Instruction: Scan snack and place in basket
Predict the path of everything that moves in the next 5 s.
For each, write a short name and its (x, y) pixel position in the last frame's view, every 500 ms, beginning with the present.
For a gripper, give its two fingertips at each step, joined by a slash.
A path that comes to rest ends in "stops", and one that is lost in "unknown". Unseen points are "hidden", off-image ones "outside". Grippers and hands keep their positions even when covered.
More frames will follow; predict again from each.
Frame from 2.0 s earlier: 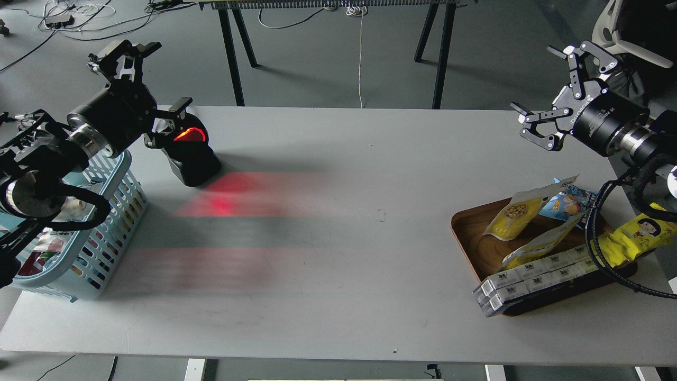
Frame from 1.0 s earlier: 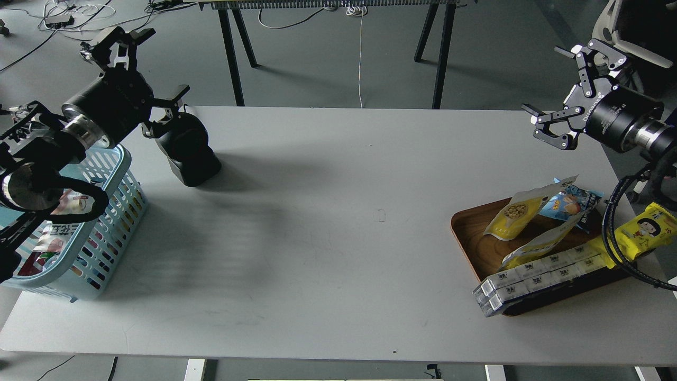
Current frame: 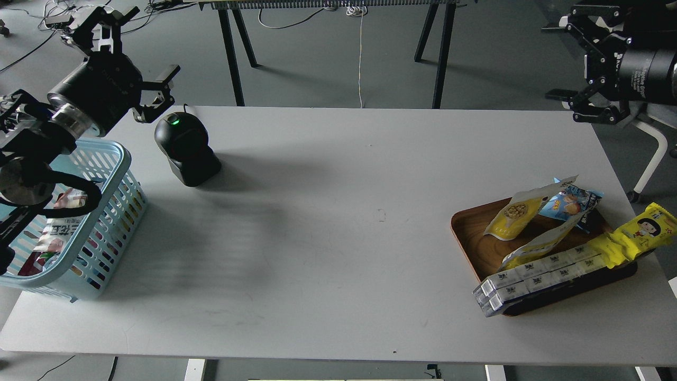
yellow and white snack pouch: (523, 211) (523, 211) (523, 211) (523, 211) (523, 211) (519, 209) (512, 203) (472, 178) (399, 142) (315, 174) (323, 175)
robot's left gripper: (143, 25)/(180, 77) (131, 11)/(171, 64) (130, 10)/(171, 63) (129, 11)/(170, 64) (129, 11)/(170, 64) (129, 13)/(169, 66) (127, 12)/(168, 65) (125, 11)/(166, 64) (123, 8)/(164, 61) stops
robot's right gripper: (546, 29)/(548, 89) (485, 10)/(520, 60) (546, 111)/(589, 153) (537, 142)/(572, 183) (537, 152)/(565, 189) (516, 172)/(533, 193) (526, 183)/(526, 183) (510, 125)/(510, 125) (411, 112)/(411, 112) (326, 143)/(326, 143) (342, 141)/(342, 141)

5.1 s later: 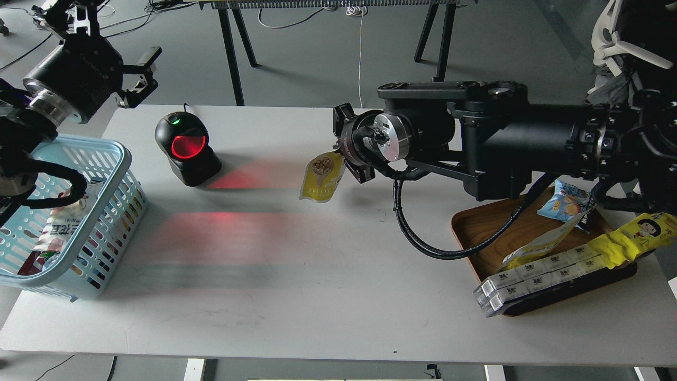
yellow and white snack pouch: (325, 176) (323, 189) (328, 181) stops
robot's left gripper: (121, 5)/(162, 59) (122, 6)/(163, 59) (120, 5)/(162, 59) (105, 3)/(146, 58) outside/(88, 24) outside/(95, 2) (216, 54)/(178, 58) (294, 130)/(255, 98) (338, 146)/(302, 113) (356, 173)/(323, 144) (331, 160)/(331, 160)
robot's right gripper: (340, 147)/(340, 147) (327, 149)/(338, 178) (327, 137)/(344, 179) (286, 106)/(307, 151) outside/(444, 41) outside/(523, 49) (565, 23)/(524, 70) (564, 47)/(525, 90) (551, 46)/(514, 89) stops

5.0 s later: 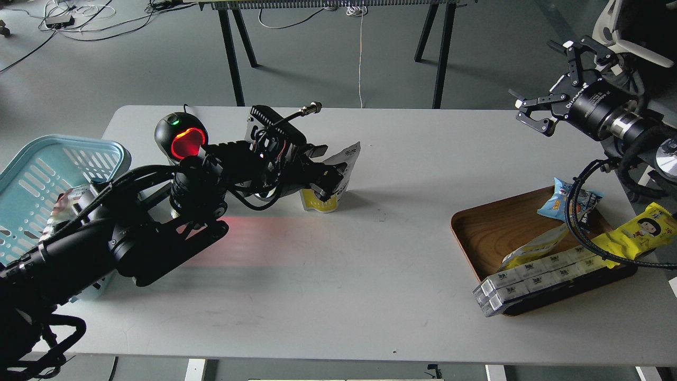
yellow and white snack pouch: (328, 181) (314, 160) (295, 131) (265, 112) (249, 132) (237, 153) (240, 160) (234, 143) (168, 87) (54, 70) (10, 124)
robot's left gripper: (330, 160)/(330, 160) (328, 165)/(328, 165) (326, 122)/(326, 122) (253, 87)/(253, 87) (229, 119)/(229, 119) (223, 132)/(223, 132) (229, 138)/(229, 138) (225, 121)/(225, 121) (150, 59)/(150, 59) (4, 24)/(4, 24) outside
robot's right gripper: (547, 46)/(510, 89) (547, 43)/(511, 86) (546, 44)/(511, 87) (540, 40)/(506, 84) (537, 36)/(502, 81) (537, 36)/(502, 81) (537, 36)/(502, 82) (537, 36)/(503, 82) (536, 35)/(502, 80) (531, 32)/(497, 78) (531, 32)/(497, 78)

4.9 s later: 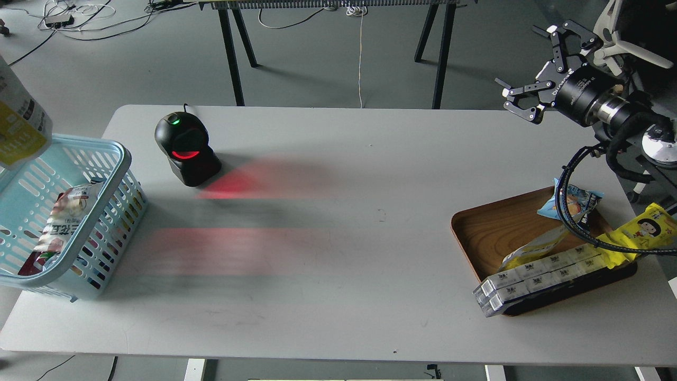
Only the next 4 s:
yellow and white snack pouch: (11, 119) (6, 171) (11, 204) (18, 226) (20, 233) stops
robot's left gripper: outside outside outside outside (4, 198)/outside outside outside outside/(184, 20) (158, 21)/(198, 67)
robot's right gripper: (531, 32)/(497, 78) (527, 33)/(495, 80) (523, 35)/(491, 81) (521, 35)/(489, 82) (520, 36)/(488, 82) (519, 27)/(487, 74) (510, 12)/(477, 61) (541, 12)/(501, 64) (565, 27)/(522, 76)

